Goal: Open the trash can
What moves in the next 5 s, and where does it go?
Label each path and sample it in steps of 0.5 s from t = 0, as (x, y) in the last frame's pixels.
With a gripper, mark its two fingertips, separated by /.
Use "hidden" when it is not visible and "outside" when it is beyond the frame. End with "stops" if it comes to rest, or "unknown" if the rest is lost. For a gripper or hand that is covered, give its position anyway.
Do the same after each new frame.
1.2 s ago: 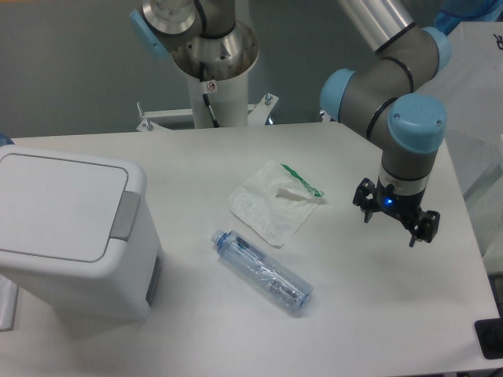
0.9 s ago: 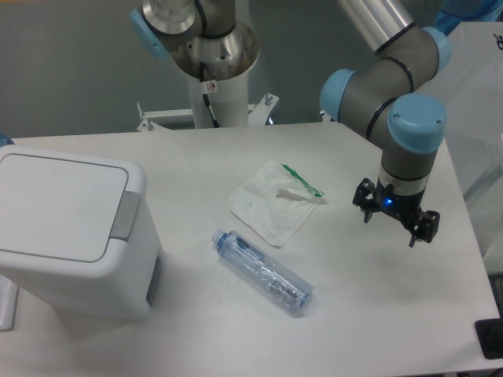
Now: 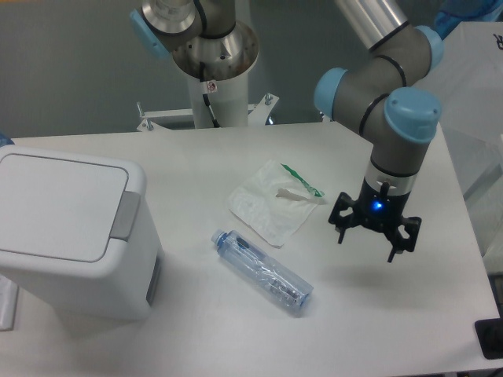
white trash can lid: (58, 206) (58, 206) (58, 206) (58, 206) (58, 206) (58, 206) (58, 206) (35, 183) (5, 153) (7, 170) (8, 174)
gripper: (388, 258)/(342, 242) (340, 269)/(293, 251) (286, 272)/(238, 247) (224, 265)/(176, 233) (187, 245)/(137, 207) (171, 248)/(124, 210) (172, 252)/(126, 215) (173, 254)/(128, 217) (173, 254)/(128, 218) (173, 254)/(128, 217) (194, 248)/(147, 212)

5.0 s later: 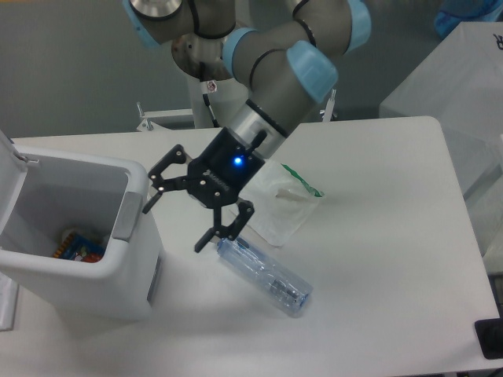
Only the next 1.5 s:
gripper: (194, 248)/(147, 212) (275, 245)/(227, 216) (331, 259)/(282, 233) (382, 260)/(330, 246)

